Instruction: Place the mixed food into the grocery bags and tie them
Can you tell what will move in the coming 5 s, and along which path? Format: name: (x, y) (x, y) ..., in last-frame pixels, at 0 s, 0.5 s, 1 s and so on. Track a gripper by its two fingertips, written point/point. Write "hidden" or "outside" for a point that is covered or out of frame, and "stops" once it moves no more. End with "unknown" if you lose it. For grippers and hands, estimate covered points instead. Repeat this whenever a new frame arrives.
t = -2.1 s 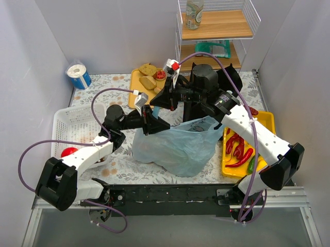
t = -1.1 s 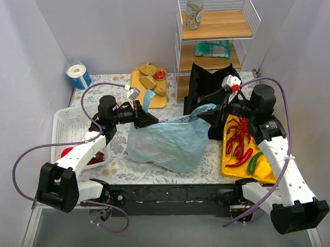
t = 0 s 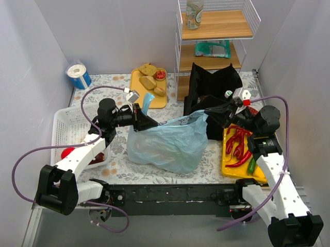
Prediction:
light blue plastic bag: (169, 143) (171, 146) (173, 149) (177, 147) (180, 145) (179, 149) stops
robot's left gripper: (158, 123)/(158, 124) (153, 126)/(153, 126) (152, 130)/(152, 130) (161, 126)/(162, 126) (176, 124)/(176, 125) (185, 133)/(185, 134) (179, 133)/(182, 141) (184, 131)/(186, 140) (185, 134)/(187, 140) (187, 137)/(187, 137) (186, 137)/(186, 138)
robot's right gripper: (205, 109)/(205, 109) (222, 105)/(222, 105) (222, 128)/(222, 128) (228, 116)/(228, 116) (208, 114)/(208, 114) (183, 127)/(183, 127) (177, 120)/(177, 120) (175, 120)/(175, 120) (175, 121)/(175, 121) (175, 120)/(175, 120) (176, 113)/(183, 105)

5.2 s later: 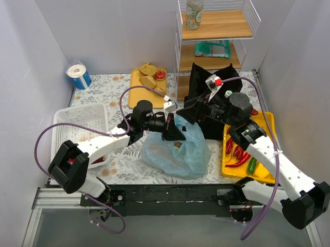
robot's left gripper: (186, 138)/(186, 139) (186, 139)/(186, 140) (183, 140)/(183, 141) (177, 141)/(177, 142) (173, 132)/(178, 145) (174, 121)/(183, 136) (167, 114)/(180, 131) (179, 122)/(186, 139) (185, 130)/(186, 132) (181, 124)/(182, 125) (178, 121)/(179, 122)
robot's right gripper: (176, 111)/(184, 103) (175, 115)/(180, 109) (172, 117)/(178, 110) (163, 121)/(166, 117) (167, 117)/(167, 117) (170, 115)/(170, 115) (171, 115)/(171, 115) (171, 115)/(171, 115) (172, 115)/(172, 115) (181, 115)/(181, 115) (186, 120)/(186, 120)

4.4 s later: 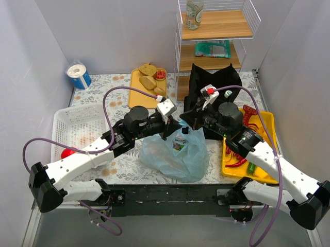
robot's left gripper: (181, 125)/(182, 125) (179, 121)/(180, 122) (177, 120)/(178, 121) (176, 120)/(176, 120) (173, 120)/(181, 130) (178, 122)/(186, 134) (180, 134)/(183, 139) (179, 141)/(179, 141) (175, 133)/(175, 134) stops
robot's right gripper: (180, 115)/(180, 115) (185, 120)/(185, 120) (180, 123)/(180, 123) (175, 141)/(175, 141) (178, 143)/(178, 143) (177, 144)/(177, 144) (178, 144)/(178, 144) (176, 150)/(181, 142) (181, 146)/(189, 130) (178, 146)/(185, 128) (179, 148)/(185, 130)

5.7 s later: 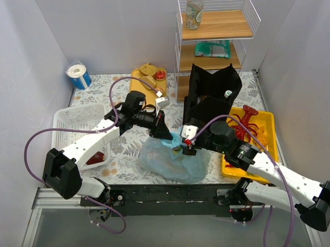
light blue plastic bag: (175, 158) (176, 158) (178, 159) (178, 158) stops
robot's left gripper: (173, 138)/(173, 139) (175, 143)/(175, 143) (176, 148)/(177, 148) (177, 142)/(178, 143) (178, 139)/(180, 142) (175, 137)/(176, 138) (166, 124)/(167, 124) (165, 122)/(169, 123) (167, 122)/(173, 129) (170, 120)/(175, 126) (175, 126)/(180, 134)
robot's right gripper: (179, 143)/(184, 125) (180, 137)/(181, 126) (175, 142)/(175, 135) (179, 134)/(179, 134) (181, 131)/(181, 131) (186, 128)/(186, 128) (196, 135)/(196, 135) (198, 132)/(198, 132) (201, 131)/(201, 131) (197, 131)/(197, 131) (192, 128)/(192, 128)

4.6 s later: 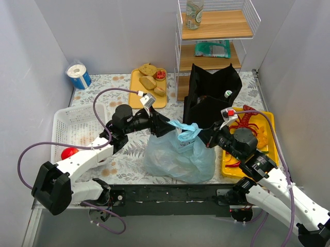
robot's left gripper: (170, 120)/(175, 127) (176, 127)/(180, 135) (177, 131)/(183, 141) (180, 132)/(186, 143) (183, 135)/(183, 136) (182, 136)/(182, 137) (181, 136)/(182, 137) (180, 134)/(180, 134) (179, 140)/(179, 140) (178, 141)/(179, 143) (178, 140)/(180, 143)
robot's right gripper: (196, 131)/(196, 131) (191, 128)/(191, 128) (191, 126)/(191, 126) (186, 129)/(186, 129) (187, 129)/(187, 129) (188, 127)/(198, 120) (183, 128)/(186, 126) (181, 132)/(181, 132) (181, 136)/(181, 136) (182, 138)/(182, 138) (181, 140)/(181, 140)

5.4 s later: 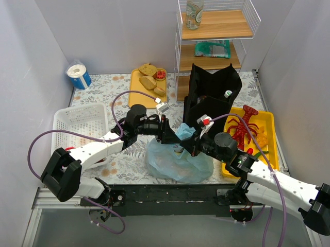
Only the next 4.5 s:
light blue plastic bag: (179, 158) (179, 158) (178, 156) (176, 154) (174, 153) (173, 153) (169, 158) (168, 160) stops
robot's left gripper: (179, 138)/(181, 141) (179, 140)/(179, 141) (177, 138)/(177, 139) (173, 138)/(173, 139) (175, 130)/(175, 131) (174, 126)/(174, 128) (174, 132)/(174, 133) (171, 134)/(171, 135) (169, 135)/(169, 136) (167, 135)/(167, 135)
robot's right gripper: (179, 142)/(179, 142) (179, 144)/(185, 140) (178, 119)/(184, 110) (172, 123)/(173, 113) (165, 127)/(163, 118) (172, 136)/(171, 129) (174, 144)/(173, 137) (183, 134)/(190, 117) (167, 150)/(174, 129) (167, 150)/(172, 130)

